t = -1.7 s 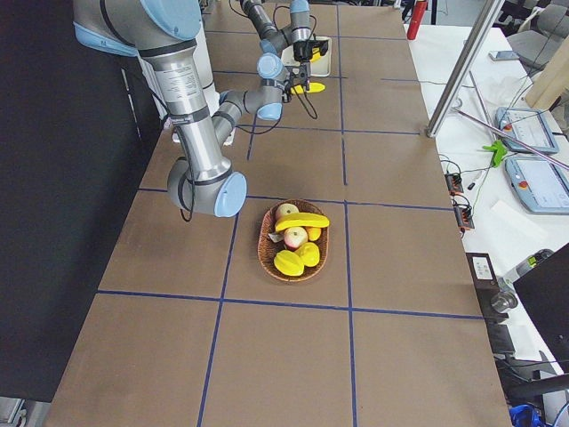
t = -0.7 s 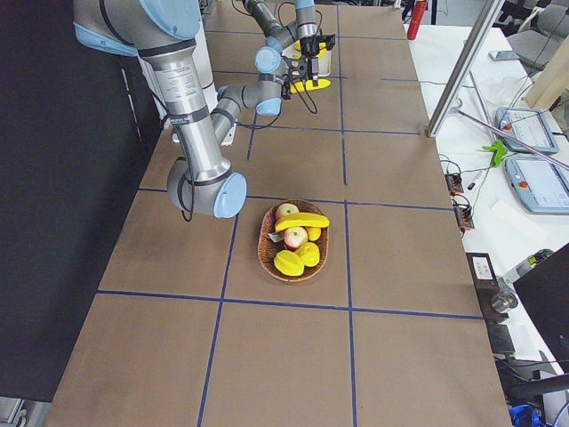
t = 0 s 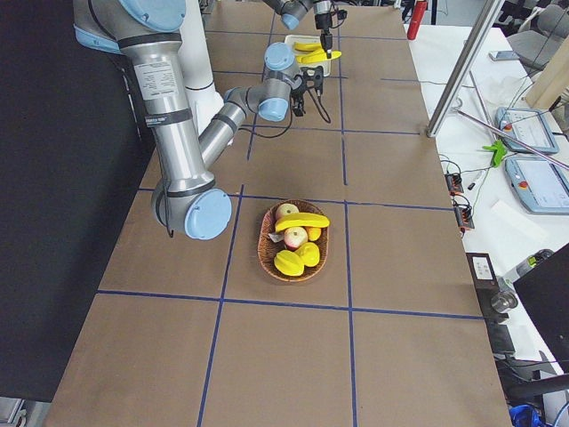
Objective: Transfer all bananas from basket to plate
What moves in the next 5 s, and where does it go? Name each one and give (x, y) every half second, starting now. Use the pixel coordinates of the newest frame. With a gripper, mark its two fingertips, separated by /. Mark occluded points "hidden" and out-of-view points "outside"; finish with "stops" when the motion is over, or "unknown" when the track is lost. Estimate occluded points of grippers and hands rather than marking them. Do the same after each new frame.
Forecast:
yellow banana: (320, 57) (317, 54) (313, 50) stops
large yellow banana: (301, 221) (301, 221) (301, 221) (301, 221) (301, 221) (301, 220) (302, 218) (302, 216) (310, 182) (319, 139) (325, 104)
robot's left gripper: (327, 60)/(329, 60) (314, 53)/(316, 54) (310, 52)/(314, 55) (309, 50)/(313, 54) (310, 51)/(314, 54) (310, 51)/(314, 55) (310, 52)/(314, 55) (311, 52)/(315, 55) (311, 51)/(315, 54) (316, 53)/(321, 54) (321, 56)/(328, 53)
robot's right gripper: (304, 90)/(303, 113) (316, 124)/(317, 146) (319, 137)/(321, 159) (312, 168)/(316, 189) (301, 202)/(304, 223) (293, 207)/(297, 228) (291, 217)/(293, 227) (291, 214)/(293, 223) (294, 193)/(296, 202) (315, 144)/(316, 154) (312, 95)/(311, 105)

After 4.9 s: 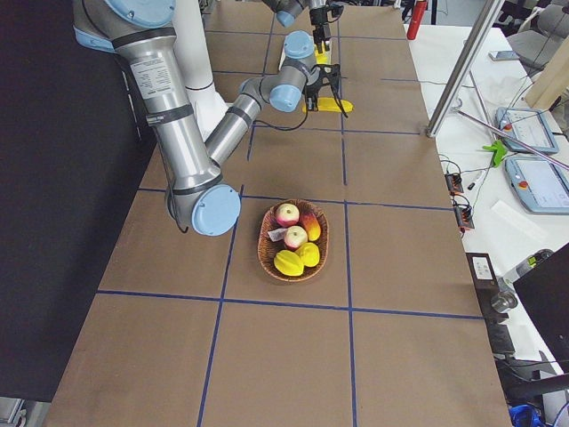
large yellow banana: (327, 105) (317, 98) (306, 90) (297, 84) (300, 83) (302, 82) (304, 77) (305, 58) (306, 43) (306, 46) (304, 49)
robot's left gripper: (321, 55)/(327, 53) (317, 64)/(324, 59) (306, 80)/(311, 74) (302, 91)/(307, 86) (303, 91)/(305, 89) (304, 91)/(306, 89) (318, 84)/(321, 83) (313, 55)/(315, 56) (310, 45)/(311, 48) (311, 45)/(313, 48) (317, 35)/(319, 41)
robot's right gripper: (316, 102)/(315, 111) (292, 86)/(292, 95) (285, 83)/(285, 91) (284, 80)/(284, 89) (284, 81)/(284, 90) (283, 70)/(283, 91) (290, 64)/(290, 87) (314, 89)/(313, 113) (324, 126)/(327, 148) (330, 150)/(335, 171) (334, 173)/(339, 196)

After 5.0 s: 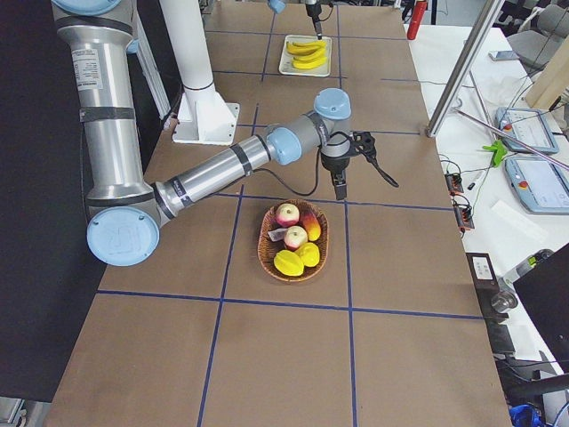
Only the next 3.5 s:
robot's left gripper: (317, 34)/(320, 41) (322, 21)/(324, 29) outside/(327, 5) outside stops
robot's right gripper: (334, 176)/(340, 199) (337, 211)/(346, 237) (319, 255)/(324, 287) (307, 266)/(309, 299) (304, 271)/(306, 304) (304, 268)/(302, 302) (304, 266)/(302, 298) (304, 264)/(302, 296)

